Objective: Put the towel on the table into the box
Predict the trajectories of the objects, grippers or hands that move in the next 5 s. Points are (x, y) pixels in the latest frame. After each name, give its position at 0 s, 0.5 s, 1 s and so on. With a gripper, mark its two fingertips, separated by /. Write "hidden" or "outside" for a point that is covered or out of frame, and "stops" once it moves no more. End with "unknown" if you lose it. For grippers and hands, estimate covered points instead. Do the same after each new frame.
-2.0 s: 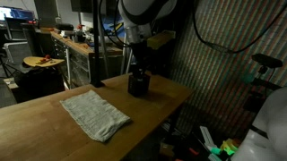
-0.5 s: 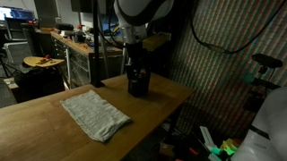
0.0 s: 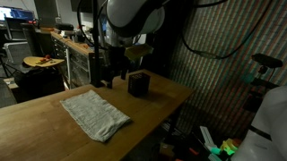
light grey towel: (95, 115) (95, 115) (95, 115) (95, 115) (95, 115) (95, 115) (95, 115) (97, 116) (99, 116) (100, 117) (101, 118)
gripper: (123, 79)/(111, 87) (107, 77)/(96, 86) (97, 79)/(85, 87) (101, 91)/(90, 99) (103, 98)/(91, 106) (97, 103)/(84, 112) (94, 103)/(81, 111) (96, 104)/(85, 114) (97, 106)/(87, 116) (96, 109)/(90, 116) (95, 114)/(93, 116)

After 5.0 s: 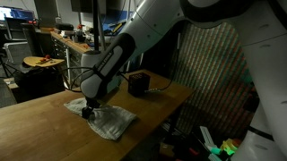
light grey towel: (101, 118) (101, 118) (101, 118) (102, 117) (103, 114) (104, 111) (105, 107) (111, 94) (117, 82) (123, 77) (129, 78)
gripper: (95, 114)/(93, 116) (95, 115)/(93, 116) (95, 114)/(93, 116) (95, 111)/(94, 112) (95, 106)/(93, 108) (96, 103)/(95, 104) (98, 92)/(96, 93) (103, 76)/(101, 77) (115, 64)/(113, 64) (128, 58)/(126, 59) (136, 57)/(134, 58)

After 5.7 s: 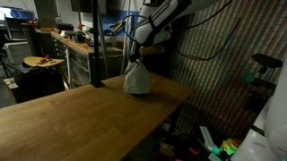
light grey towel: (137, 79) (136, 84) (136, 85) (135, 85) (134, 84) (135, 85) (137, 86) (138, 86) (142, 86) stops
black perforated box: (139, 85) (139, 85) (139, 85) (138, 84) (137, 84) (138, 84) (140, 84) (141, 85) (145, 85) stops
gripper: (139, 64)/(137, 65) (141, 73)/(140, 73) (142, 76)/(141, 77) (135, 81)/(134, 81) (132, 83)/(131, 83) (136, 81)/(135, 81) (140, 81)/(138, 81) (140, 81)/(139, 82) (144, 81)/(143, 81) (148, 81)/(144, 82) (151, 79)/(142, 82)

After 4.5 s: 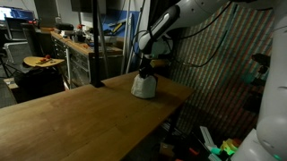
gripper: (148, 81)/(144, 82) (151, 79)/(142, 81) (150, 76)/(141, 78) (144, 71)/(140, 72) (143, 74)/(143, 74) (146, 79)/(146, 79) (146, 81)/(145, 81) (145, 84)/(145, 84) (140, 86)/(140, 86) (139, 87)/(139, 87) (141, 86)/(141, 86)

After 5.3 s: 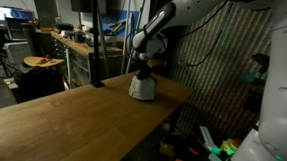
gripper: (143, 85)/(142, 85) (143, 80)/(142, 80) (144, 75)/(143, 75) (145, 77)/(145, 77) (147, 79)/(146, 79) (146, 83)/(146, 84) (146, 87)/(146, 87) (146, 88)/(146, 89) (146, 88)/(145, 88) (146, 82)/(146, 82) (145, 75)/(145, 75)

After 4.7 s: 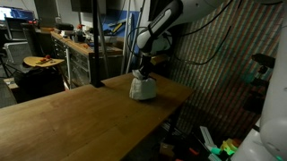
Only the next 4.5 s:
gripper: (146, 79)/(145, 80) (144, 72)/(144, 73) (136, 68)/(135, 68) (132, 69)/(132, 69) (131, 71)/(131, 72) (132, 68)/(129, 73) (135, 67)/(129, 75) (137, 68)/(132, 76) (137, 72)/(136, 74) (137, 72)/(136, 73)

